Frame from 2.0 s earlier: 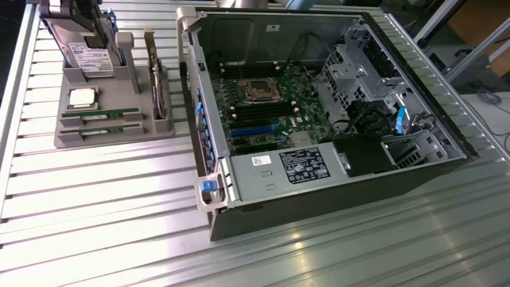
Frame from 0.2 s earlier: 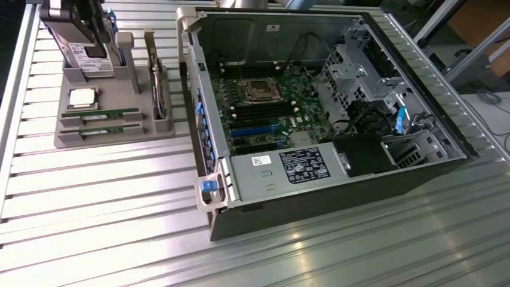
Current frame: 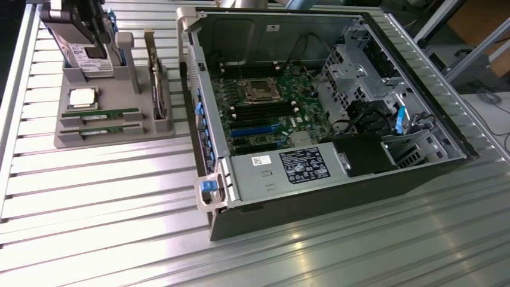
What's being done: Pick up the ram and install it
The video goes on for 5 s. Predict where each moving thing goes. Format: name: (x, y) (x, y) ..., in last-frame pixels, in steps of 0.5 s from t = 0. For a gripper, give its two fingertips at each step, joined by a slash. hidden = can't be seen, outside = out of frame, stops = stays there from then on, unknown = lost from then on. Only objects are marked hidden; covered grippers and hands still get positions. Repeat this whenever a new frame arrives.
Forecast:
robot gripper: (97, 57)/(99, 46) (98, 60)/(100, 49) (99, 62)/(100, 51) (100, 65)/(101, 54) (101, 68)/(103, 57) (102, 70)/(103, 59) (103, 74)/(105, 63) (105, 77)/(106, 66) (106, 79)/(107, 68) stops

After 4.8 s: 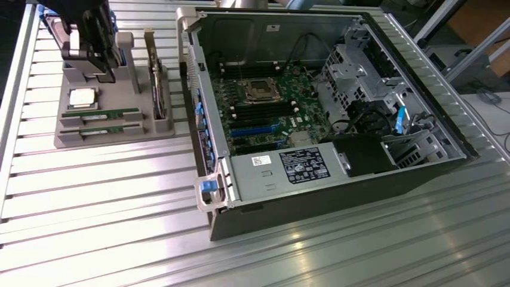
robot gripper: (107, 82)/(108, 71) (107, 84)/(109, 72) (108, 85)/(110, 74) (109, 87)/(110, 76) (109, 89)/(111, 78) (108, 92)/(110, 81) (108, 95)/(109, 84) (106, 99)/(107, 87) (105, 103)/(107, 91) (105, 106)/(106, 94) (104, 109)/(105, 97)

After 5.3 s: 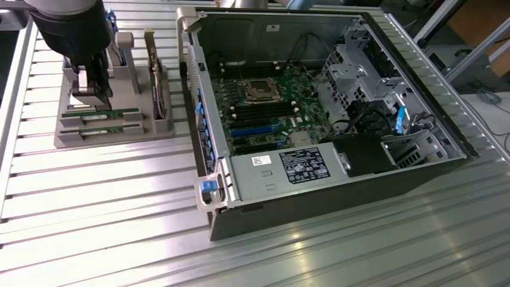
robot gripper: (104, 110)/(106, 98) (104, 112)/(105, 100) (103, 115)/(105, 103) (102, 118)/(104, 106) (102, 120)/(103, 108) (101, 122)/(103, 110) (102, 124)/(104, 112) (103, 126)/(104, 114) (104, 128)/(105, 116) stops

